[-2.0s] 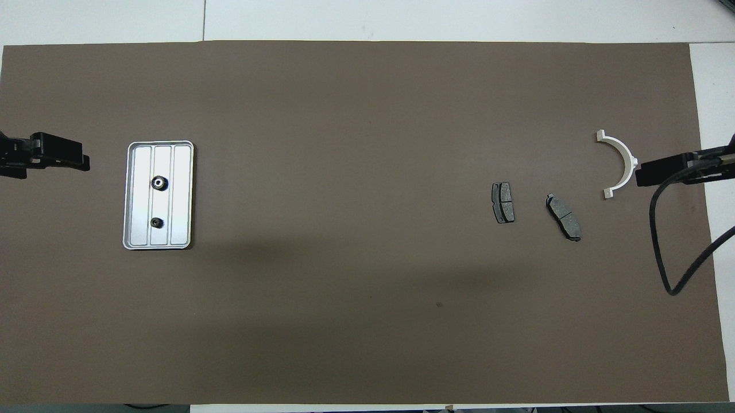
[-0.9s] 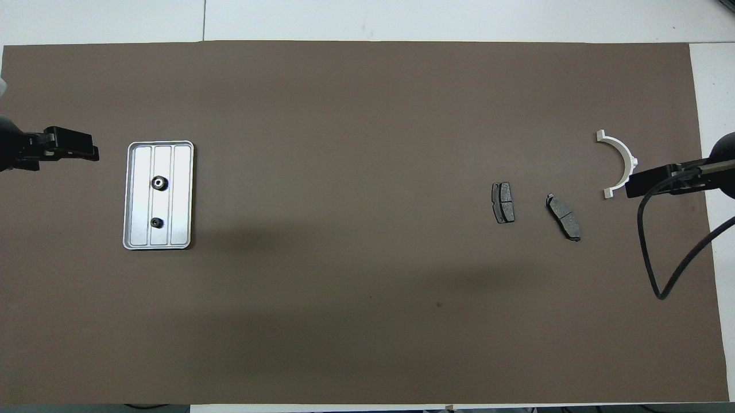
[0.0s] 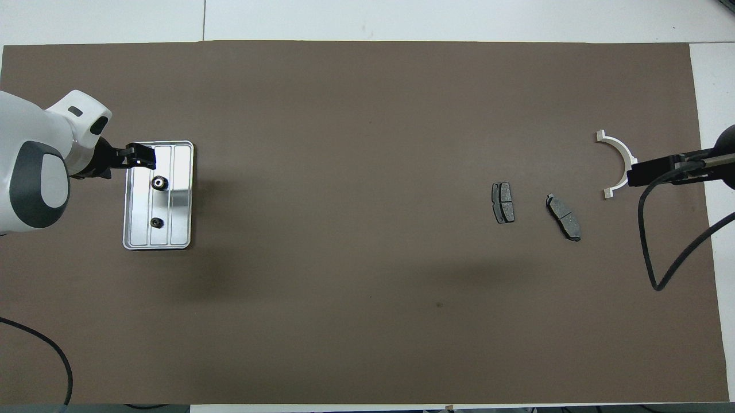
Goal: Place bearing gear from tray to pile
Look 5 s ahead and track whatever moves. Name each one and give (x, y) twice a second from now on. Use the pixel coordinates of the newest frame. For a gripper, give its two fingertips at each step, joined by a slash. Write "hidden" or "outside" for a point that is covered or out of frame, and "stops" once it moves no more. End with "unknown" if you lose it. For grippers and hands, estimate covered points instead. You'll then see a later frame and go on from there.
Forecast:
larger black bearing gear: (160, 182) (160, 182) (160, 182) (160, 182) (160, 182) (162, 181) (209, 158) hidden hidden hidden hidden
robot's left gripper: (151, 163)/(110, 172) (162, 170)/(130, 178) (166, 176)/(138, 183) (171, 179)/(144, 186) (170, 178)/(146, 184) (167, 179)/(153, 183) (204, 155)/(190, 162) (321, 176)/(308, 185) (340, 182)/(328, 191) (338, 190)/(326, 199) (340, 189)/(324, 201)
robot's right gripper: (698, 170)/(633, 177) (698, 170)/(633, 178) (694, 170)/(630, 178) (687, 178)/(624, 186) (644, 189)/(584, 187) (541, 195)/(489, 184) (469, 188)/(426, 172) (460, 184)/(418, 168) (500, 158)/(457, 146) stops

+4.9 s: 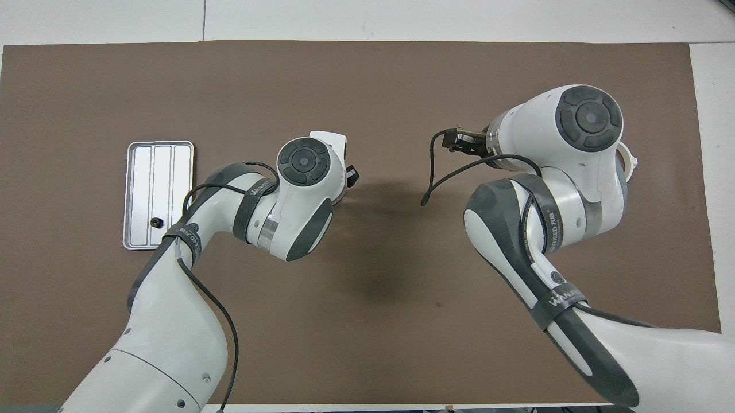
smaller black bearing gear: (156, 223) hidden (156, 223) (156, 223) (156, 223) (156, 223) (156, 223) (158, 223) (158, 216) (161, 200) (184, 192)
robot's left gripper: (339, 190)/(325, 200) (318, 176)/(281, 196) (193, 189)/(152, 198) (158, 203)/(127, 207) (164, 213)/(138, 217) (164, 219)/(142, 223) (164, 219)/(143, 223) (164, 221)/(148, 224) (164, 219)/(154, 221) (164, 200)/(154, 203) (180, 192)/(171, 196)
robot's right gripper: (498, 158)/(455, 146) (488, 160)/(444, 148) (420, 188)/(376, 171) (366, 201)/(328, 181) (360, 197)/(325, 179) (357, 200)/(322, 182) (350, 207)/(315, 190) (349, 206)/(318, 191) (340, 200)/(325, 192) (339, 199)/(326, 193) (385, 170)/(369, 164)

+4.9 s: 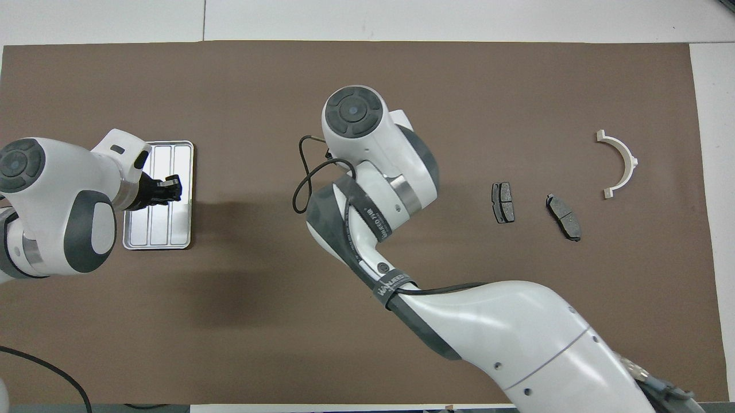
smaller black bearing gear: (173, 194) (274, 178) hidden hidden (324, 196) (324, 196) (324, 196) (324, 196) hidden hidden hidden
robot's left gripper: (176, 194)/(166, 198) (268, 181)/(259, 186) (329, 191)/(321, 196) (328, 193)/(319, 198) (322, 175)/(294, 192) (190, 153)/(144, 180) (112, 178)/(58, 201) (108, 181)/(54, 204) (100, 183)/(45, 203) (91, 181)/(35, 202) (87, 183)/(29, 202)
robot's right gripper: (375, 175)/(360, 170) (496, 125)/(478, 125) (547, 114)/(530, 116) (544, 123)/(529, 126) (549, 128)/(534, 131) (549, 127)/(532, 131) (521, 133)/(477, 134) (416, 185)/(371, 171) (356, 218)/(317, 200) (346, 212)/(310, 196) (345, 215)/(310, 200)

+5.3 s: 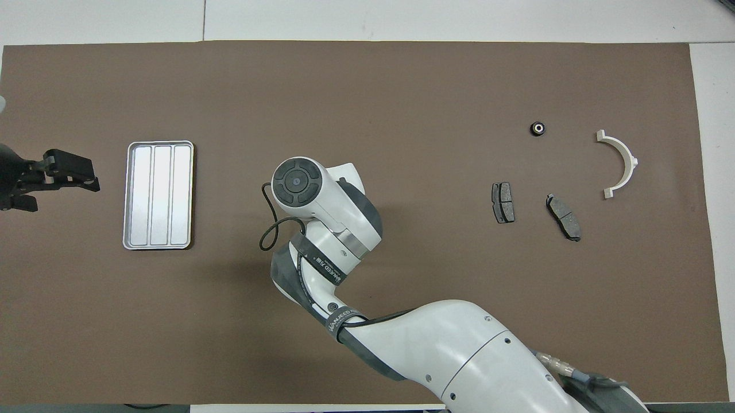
robot's right gripper: (343, 214)/(311, 201) (345, 207)/(314, 194) (331, 198)/(320, 194) (336, 194)/(327, 190) (427, 131)/(415, 130) (489, 116)/(478, 117) (504, 121)/(494, 123) (505, 122)/(488, 125) (518, 114)/(479, 122) (544, 107)/(502, 115) (624, 120)/(569, 130)

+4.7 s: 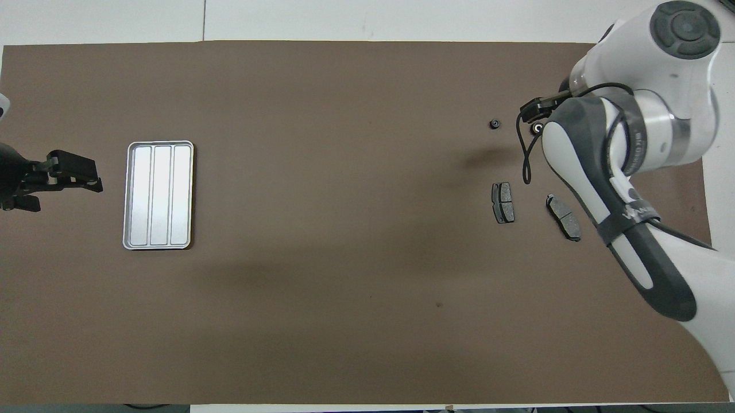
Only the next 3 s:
robot's right gripper: (579, 107)/(533, 117) (674, 143)/(611, 153) outside/(667, 195) (709, 186)/(642, 194) stops

